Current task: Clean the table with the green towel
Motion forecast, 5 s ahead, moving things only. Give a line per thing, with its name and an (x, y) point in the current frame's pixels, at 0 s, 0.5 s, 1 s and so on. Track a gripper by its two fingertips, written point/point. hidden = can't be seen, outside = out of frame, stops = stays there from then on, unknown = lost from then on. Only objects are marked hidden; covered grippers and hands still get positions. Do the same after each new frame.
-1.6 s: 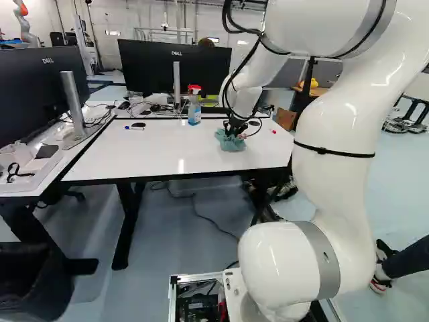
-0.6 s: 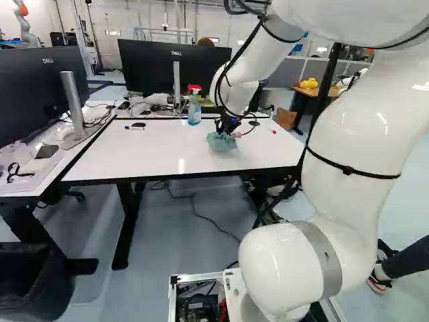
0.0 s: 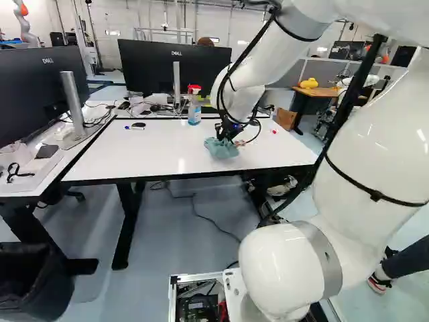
green towel: (221, 148) (222, 148) (223, 149) (223, 142) (223, 132) (224, 125) (227, 122) (228, 120) (226, 120) stops
robot's right gripper: (220, 144)/(222, 144) (222, 149)/(224, 149) (222, 148)/(224, 148) (221, 136)/(223, 136) (221, 124)/(223, 124) (223, 120)/(225, 120) (227, 116)/(228, 117) (228, 113)/(229, 113) (224, 110)/(225, 110) (223, 110)/(225, 110) (223, 115)/(225, 115)

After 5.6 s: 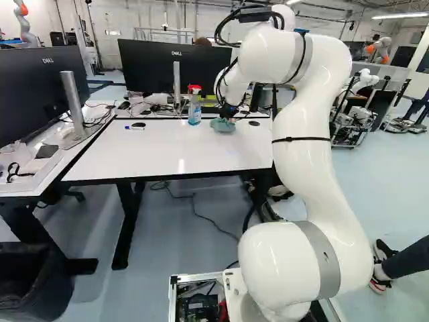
green towel: (223, 125) (223, 126) (223, 128) (224, 128) (228, 128) (230, 127) (226, 126) (223, 127) (225, 130) (230, 130) (231, 128)
robot's right gripper: (223, 121)/(224, 122) (222, 124)/(224, 124) (222, 128)/(224, 128) (223, 130)/(224, 131) (230, 130)/(231, 130) (232, 128)/(233, 128) (225, 127)/(226, 127) (221, 129)/(222, 130) (225, 132)/(226, 132) (233, 132)/(234, 132) (232, 129)/(233, 129)

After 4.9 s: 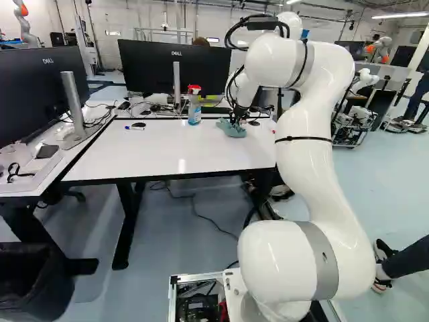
green towel: (232, 128) (227, 127) (224, 127) (225, 131) (224, 131) (219, 129) (216, 129) (218, 133) (219, 135) (218, 134) (213, 128)
robot's right gripper: (233, 130)/(234, 130) (227, 127)/(228, 127) (222, 129)/(224, 129) (223, 133)/(225, 133) (223, 132)/(224, 132) (216, 127)/(218, 127) (215, 125)/(217, 126) (217, 130)/(219, 130) (218, 132)/(220, 132) (218, 132)/(220, 132) (212, 123)/(214, 123)

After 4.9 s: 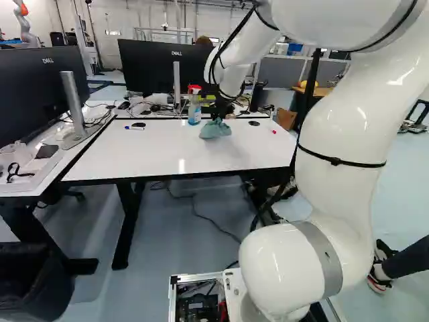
green towel: (215, 129) (206, 121) (198, 119) (190, 117) (186, 118) (185, 126) (185, 134) stops
robot's right gripper: (214, 125)/(216, 125) (205, 116)/(207, 116) (196, 114)/(198, 114) (188, 111)/(190, 111) (183, 110)/(184, 110) (175, 109)/(193, 109) (173, 107)/(197, 108) (181, 109)/(205, 109) (189, 111)/(213, 112) (196, 114)/(221, 115) (201, 118)/(227, 119)

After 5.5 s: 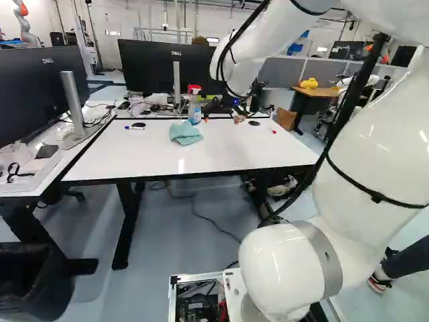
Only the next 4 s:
robot's right gripper: (207, 122)/(234, 124) (208, 123)/(235, 125) (209, 124)/(236, 126) (210, 127)/(237, 129) (213, 131)/(239, 132) (215, 137)/(242, 137) (218, 141)/(245, 141) (219, 145)/(247, 144) (220, 147)/(249, 146)

